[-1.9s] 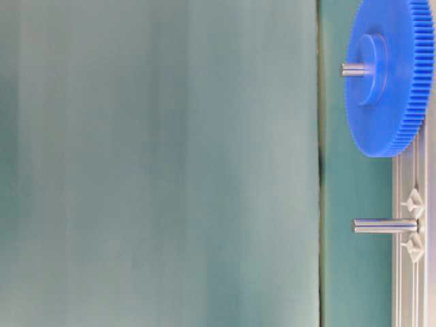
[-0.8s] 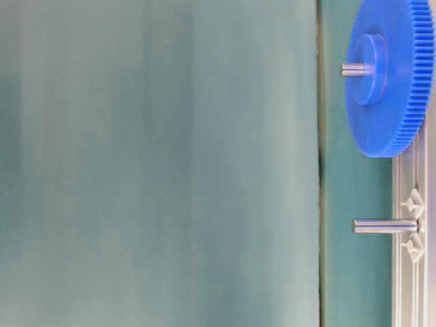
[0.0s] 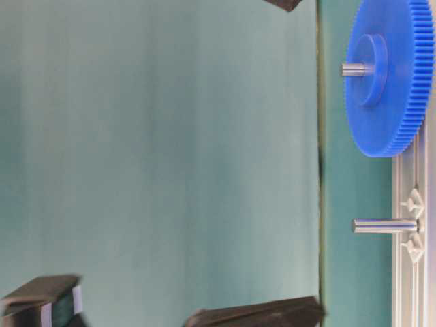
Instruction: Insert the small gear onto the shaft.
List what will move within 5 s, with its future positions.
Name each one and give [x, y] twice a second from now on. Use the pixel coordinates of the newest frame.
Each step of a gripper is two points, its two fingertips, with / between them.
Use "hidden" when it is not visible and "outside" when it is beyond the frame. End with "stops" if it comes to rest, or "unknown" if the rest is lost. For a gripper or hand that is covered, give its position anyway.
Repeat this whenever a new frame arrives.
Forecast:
small blue gear: hidden hidden hidden hidden hidden hidden hidden [435, 253] [370, 241] [333, 228] [353, 226]
left gripper: [324, 313]/[316, 302] [408, 303]/[368, 275] [435, 262]/[435, 247] [435, 255]/[435, 238] outside outside outside [435, 258]/[433, 243] [363, 244]/[353, 231] [324, 229]/[311, 222] [351, 225]/[340, 222]
right gripper: [290, 10]/[299, 2] [277, 22]/[289, 13] [283, 21]/[294, 12] [289, 17]/[301, 7] [294, 12]/[306, 2] [294, 12]/[307, 2] [292, 10]/[305, 1] outside outside outside outside

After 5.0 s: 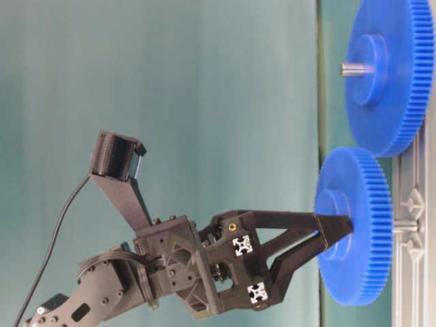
small blue gear: [354, 226] [352, 213] [355, 228] [376, 228] [388, 228] [388, 228] [388, 228] [393, 227] [398, 227] stops
left gripper: [352, 225]/[341, 222] [350, 206]/[340, 204] [351, 228]/[341, 225] [372, 227]/[361, 224] [295, 226]/[284, 224] [259, 231]/[253, 227] [338, 219]/[330, 216] [271, 247]/[265, 243] [205, 275]/[199, 270] [167, 312]/[169, 297] [196, 324]/[191, 315]

